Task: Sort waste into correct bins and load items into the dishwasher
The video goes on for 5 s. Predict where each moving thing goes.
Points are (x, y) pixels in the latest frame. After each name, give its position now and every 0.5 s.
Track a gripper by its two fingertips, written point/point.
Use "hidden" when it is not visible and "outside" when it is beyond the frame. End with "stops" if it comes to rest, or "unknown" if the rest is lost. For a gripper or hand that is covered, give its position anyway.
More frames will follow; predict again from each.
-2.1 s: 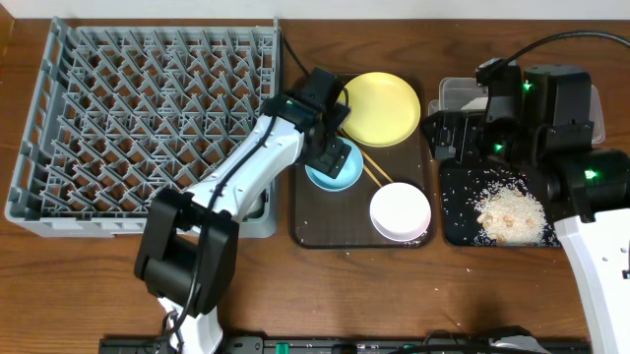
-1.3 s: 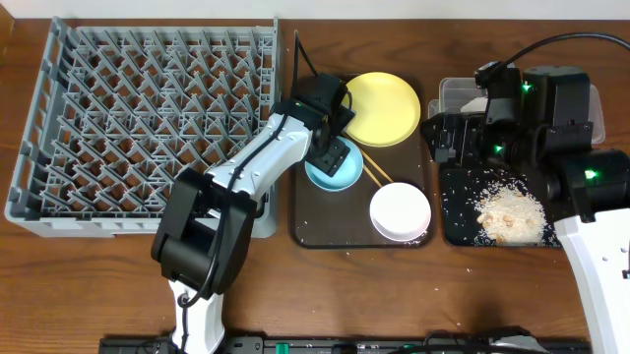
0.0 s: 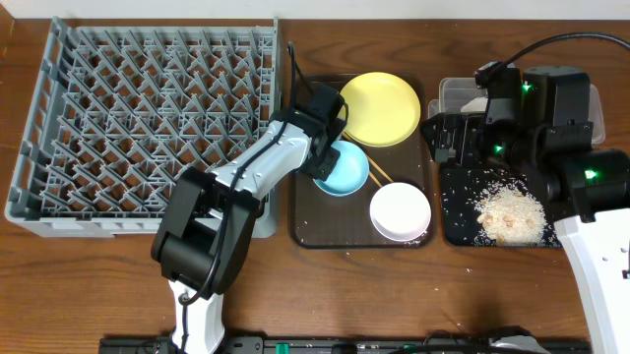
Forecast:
light blue bowl: (341, 169) (341, 169) (340, 169) (341, 162) (342, 155) (336, 156) (316, 143) (263, 115) (215, 108) (172, 146) (159, 157)
robot's left gripper: (313, 162)/(319, 166) (313, 164)/(319, 167) (313, 165)/(319, 168) (317, 165)/(318, 166) (318, 140)/(320, 140) (314, 142)/(315, 143) (296, 131)/(298, 132) (245, 102)/(247, 103) (199, 101)/(200, 102) (191, 116)/(192, 116) (201, 117)/(227, 121)

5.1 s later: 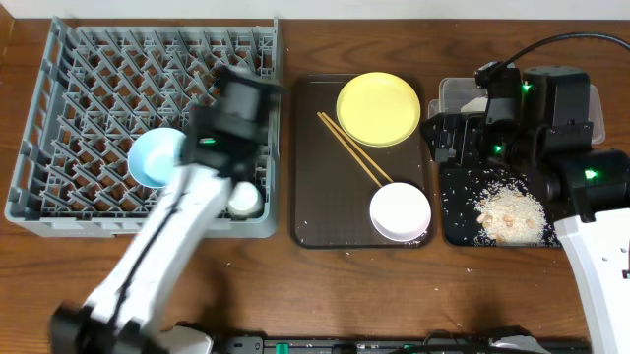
light blue bowl: (159, 157) (164, 158) (164, 158) (164, 158) (167, 156) (178, 142) (189, 128) (201, 119) (210, 117) (215, 119) (218, 118)
robot's left gripper: (200, 112)/(229, 115) (140, 148)/(168, 136) (123, 164)/(147, 147) (129, 176)/(147, 159) (147, 174)/(149, 172) (142, 148)/(143, 147) (167, 129)/(169, 128) (182, 116)/(184, 116) (194, 119)/(195, 119) (195, 119)/(196, 119) (206, 121)/(207, 121)

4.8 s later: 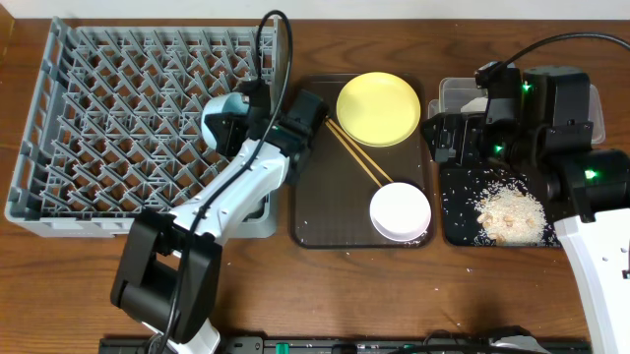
light blue bowl: (224, 120) (209, 115) (212, 116) (218, 121) (232, 130) (246, 150) stops
pale pink bowl: (400, 211) (400, 211) (400, 211) (400, 211) (400, 211) (400, 211) (400, 211) (400, 211) (400, 211) (400, 211) (397, 199)
robot's left gripper: (207, 120)/(208, 120) (194, 113)/(195, 113) (195, 115)/(196, 115) (200, 124)/(201, 124) (219, 129)/(223, 130) (238, 146)/(254, 152) (258, 142)/(291, 143) (329, 173)/(358, 164) (363, 190)/(391, 184) (373, 204)/(390, 202) (377, 207)/(379, 207)

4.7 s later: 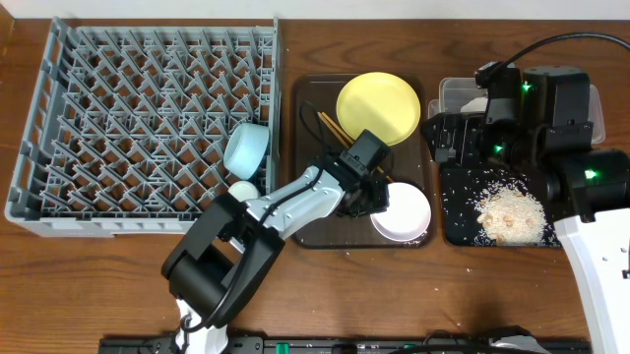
pale pink bowl: (400, 211) (396, 191) (392, 170) (287, 102) (222, 66) (221, 75) (229, 81) (240, 92) (242, 99) stops
wooden chopstick: (351, 151) (343, 141) (334, 131) stops
robot's left gripper: (374, 206)/(386, 204) (375, 204)/(376, 204) (365, 171)/(367, 171) (241, 102)/(243, 102) (199, 54)/(200, 54) (197, 69)/(198, 70) (219, 72)/(224, 76) (225, 71)/(238, 81) (244, 71)/(261, 82) (257, 79)/(286, 89) (301, 85)/(334, 81)

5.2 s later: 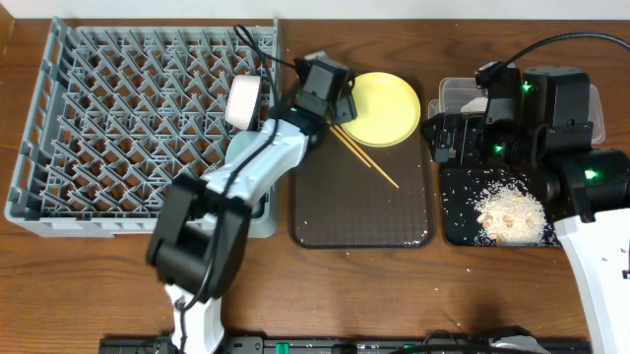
yellow plate: (378, 109) (379, 109) (380, 109) (394, 106) (396, 108) (374, 117) stops
wooden chopstick: (334, 131) (331, 135) (328, 139) stops
wooden chopstick: (360, 150) (354, 156) (348, 162) (346, 163) stops
robot's left gripper: (320, 105)/(349, 98) (338, 120)/(363, 111) (341, 122)/(364, 114) (355, 120)/(359, 118) (354, 119)/(355, 118) (332, 112)/(334, 112) (318, 95)/(337, 89) (334, 130)/(355, 123) (334, 134)/(354, 125) (337, 132)/(357, 124) (346, 127)/(347, 127)

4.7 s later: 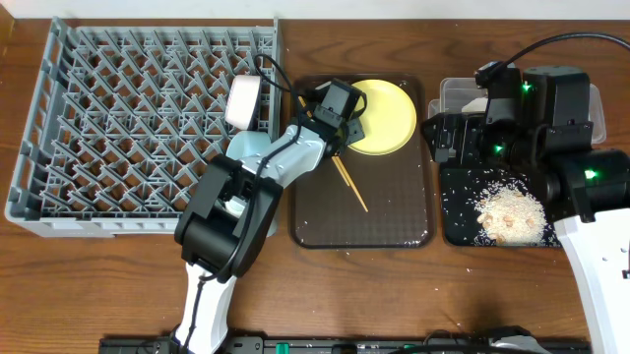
yellow plate: (374, 117) (374, 120) (375, 122) (375, 124) (375, 124) (376, 124) (378, 123) (384, 129) (384, 133) (374, 131) (363, 130)
robot's left gripper: (338, 132)/(355, 125) (344, 127)/(345, 126) (327, 98)/(329, 98) (315, 120)/(327, 119) (334, 100)/(350, 99) (337, 144)/(352, 142) (342, 141)/(357, 139) (348, 142)/(352, 142) (332, 140)/(334, 140) (313, 114)/(314, 113) (302, 125)/(321, 121)

